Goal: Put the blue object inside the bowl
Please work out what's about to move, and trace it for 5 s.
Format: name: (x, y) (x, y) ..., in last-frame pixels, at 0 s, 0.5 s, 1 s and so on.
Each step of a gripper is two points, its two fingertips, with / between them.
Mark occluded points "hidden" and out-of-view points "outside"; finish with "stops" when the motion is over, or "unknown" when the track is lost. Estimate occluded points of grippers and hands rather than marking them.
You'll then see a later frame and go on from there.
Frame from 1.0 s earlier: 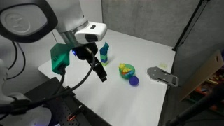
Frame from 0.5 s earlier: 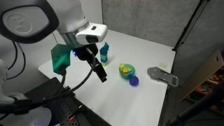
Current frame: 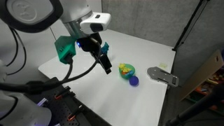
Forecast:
teal-blue toy figure: (106, 47) hidden (106, 47) (106, 47) (106, 47) (106, 46) (107, 46) (107, 46) (107, 45) (110, 42) (121, 48)
gripper: (108, 74)/(99, 64) (114, 57)/(104, 49) (113, 41)/(103, 33) (112, 38)/(102, 31) (112, 40)/(102, 36) (112, 41)/(102, 39) (111, 44)/(102, 42) (111, 46)/(106, 45) (108, 44)/(107, 44) (111, 40)/(110, 40) (124, 46)/(122, 45)

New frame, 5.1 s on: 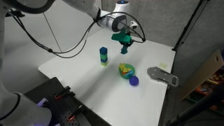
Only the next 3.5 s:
teal-blue toy figure: (124, 50) (129, 61) (129, 65) (127, 69) (124, 71) stops
gripper: (127, 49)/(125, 49) (132, 60)/(131, 59) (132, 65)/(131, 65) (131, 65)/(130, 64) (133, 65)/(128, 62) (135, 61)/(127, 57) (134, 54)/(125, 49) (130, 48)/(121, 43)

